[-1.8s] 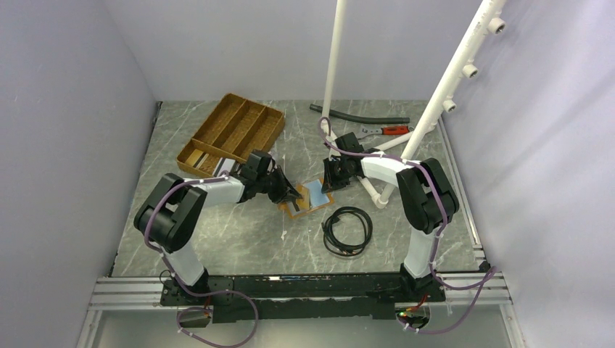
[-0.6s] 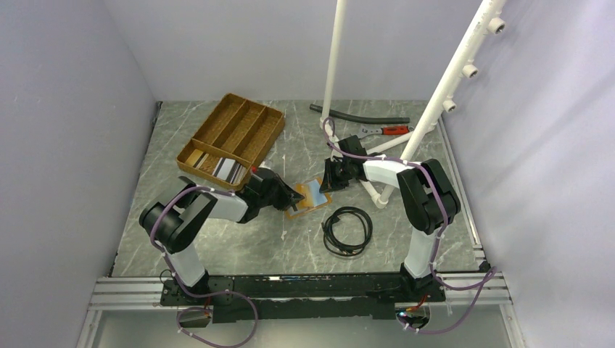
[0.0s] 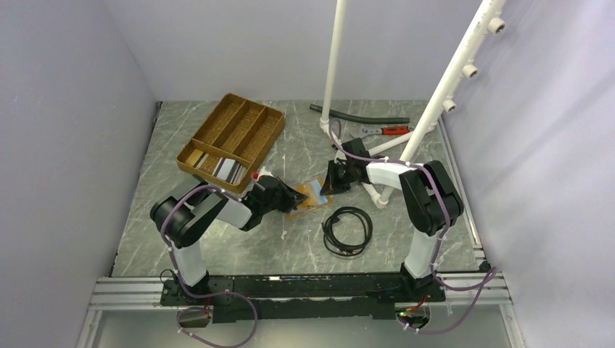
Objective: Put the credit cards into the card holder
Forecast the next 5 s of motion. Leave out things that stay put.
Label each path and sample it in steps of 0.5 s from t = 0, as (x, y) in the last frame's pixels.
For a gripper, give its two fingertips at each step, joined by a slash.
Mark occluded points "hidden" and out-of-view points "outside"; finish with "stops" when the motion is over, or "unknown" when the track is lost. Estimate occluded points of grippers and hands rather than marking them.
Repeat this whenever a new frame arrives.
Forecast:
robot's left gripper: (306, 196)/(306, 196) (309, 198)/(317, 190) (307, 203)/(313, 199) (310, 201)/(325, 196) (302, 205)/(324, 199) (305, 201)/(307, 200) stops
robot's right gripper: (321, 193)/(321, 193) (323, 194)/(325, 194) (328, 195)/(328, 195) (327, 195)/(327, 195) (327, 196)/(328, 196) (325, 198)/(327, 198) (316, 199)/(322, 200) (315, 201)/(319, 202) stops

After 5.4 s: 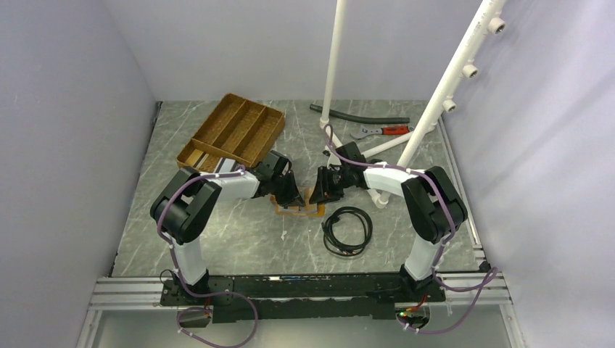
gold card with black stripe: (308, 202) (308, 202) (308, 202) (309, 202) (309, 202) (309, 202) (309, 202) (308, 201) (304, 199) (298, 199) (292, 201)
robot's left gripper: (304, 204)/(304, 204) (304, 204)/(304, 204) (304, 204)/(304, 204) (304, 204)/(304, 204) (305, 204)/(305, 204) (305, 204)/(305, 204) (305, 204)/(305, 204) (305, 204)/(305, 204) (305, 205)/(305, 205) (295, 202)/(300, 199) (288, 188)/(297, 179)
robot's right gripper: (310, 202)/(315, 202) (311, 200)/(317, 201) (312, 200)/(317, 201) (312, 201)/(318, 202) (315, 204)/(322, 205) (315, 206)/(322, 207) (315, 206)/(320, 206) (312, 204)/(317, 205) (308, 200)/(310, 200) (303, 199)/(307, 200) (298, 200)/(302, 201)

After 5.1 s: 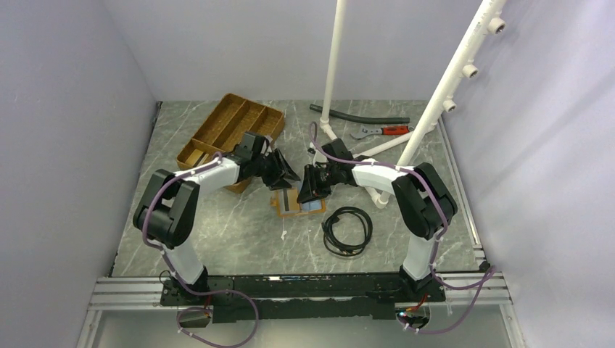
robot's left gripper: (292, 186)/(299, 179) (295, 189)/(298, 187) (296, 188)/(297, 188) (296, 190)/(297, 189) (296, 190)/(297, 190) (296, 191)/(297, 191) (290, 196)/(300, 191) (294, 195)/(300, 192) (293, 195)/(299, 192) (290, 195)/(300, 190) (274, 193)/(289, 187)
robot's right gripper: (298, 200)/(302, 201) (298, 200)/(302, 201) (301, 200)/(310, 200) (300, 198)/(316, 195) (299, 202)/(315, 198) (299, 202)/(315, 199) (311, 200)/(314, 200) (299, 205)/(315, 199) (293, 203)/(308, 197) (303, 201)/(310, 198) (319, 199)/(334, 194)

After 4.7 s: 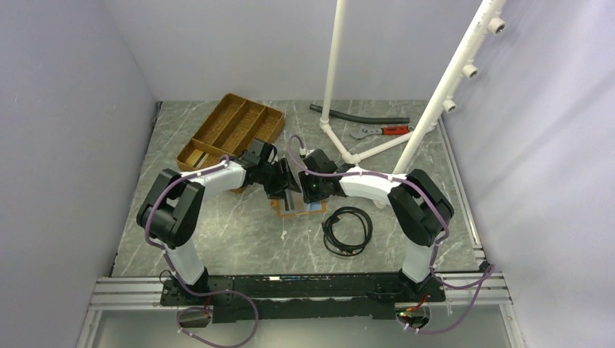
silver card: hidden hidden (225, 168) (225, 168) (224, 169) (223, 169) (222, 167) (218, 163) (217, 160) stops
robot's left gripper: (289, 196)/(300, 190) (257, 186)/(274, 178) (211, 164)/(234, 153) (212, 169)/(236, 164) (215, 172)/(236, 169) (218, 171)/(233, 169) (217, 165)/(231, 164) (218, 162)/(231, 159) (217, 164)/(226, 157) (214, 163)/(219, 154) (214, 161)/(219, 152)
robot's right gripper: (306, 200)/(312, 198) (316, 197)/(332, 191) (301, 190)/(312, 187) (307, 196)/(317, 193) (307, 195)/(316, 192) (307, 196)/(315, 193) (306, 194)/(314, 192) (280, 177)/(289, 177) (238, 159)/(247, 162) (227, 166)/(233, 168) (226, 164)/(233, 166)

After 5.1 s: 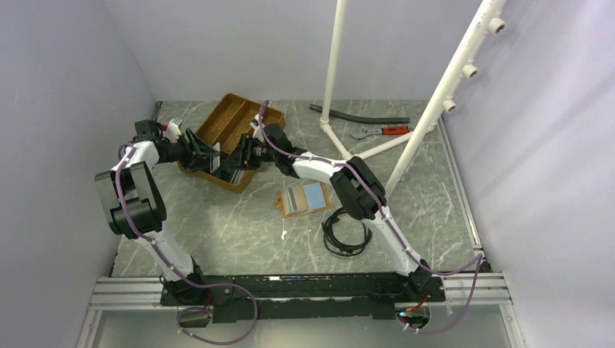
black card: (216, 159) (216, 159) (216, 159) (217, 159) (218, 159) (219, 159) (225, 159) (226, 159) (228, 159) (228, 159) (249, 168)
robot's right gripper: (225, 163)/(232, 165) (223, 162)/(230, 166) (220, 159)/(226, 163) (222, 161)/(225, 165) (223, 162)/(226, 165) (224, 160)/(227, 165) (229, 149)/(232, 156) (227, 142)/(230, 148) (230, 148)/(231, 151) (230, 152)/(230, 153) (246, 148)/(246, 148)

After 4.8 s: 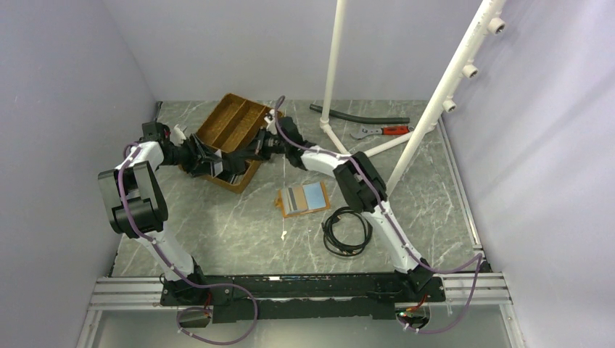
black card: (236, 163) (277, 180) (312, 200) (314, 200) (316, 201) (316, 201) (315, 202) (315, 202) (315, 202) (313, 201) (309, 197)
robot's left gripper: (214, 169)/(221, 159) (214, 169)/(221, 158) (212, 168)/(229, 151) (277, 182)/(285, 178) (299, 202)/(302, 200) (294, 204)/(296, 204) stops
robot's right gripper: (240, 154)/(240, 154) (277, 137)/(277, 137) (310, 194)/(310, 194) (315, 189)/(315, 189) (316, 193)/(316, 193) (313, 194)/(313, 194) (315, 194)/(315, 194) (315, 192)/(315, 192) (314, 195)/(315, 195) (312, 195)/(312, 195) (307, 190)/(307, 190)

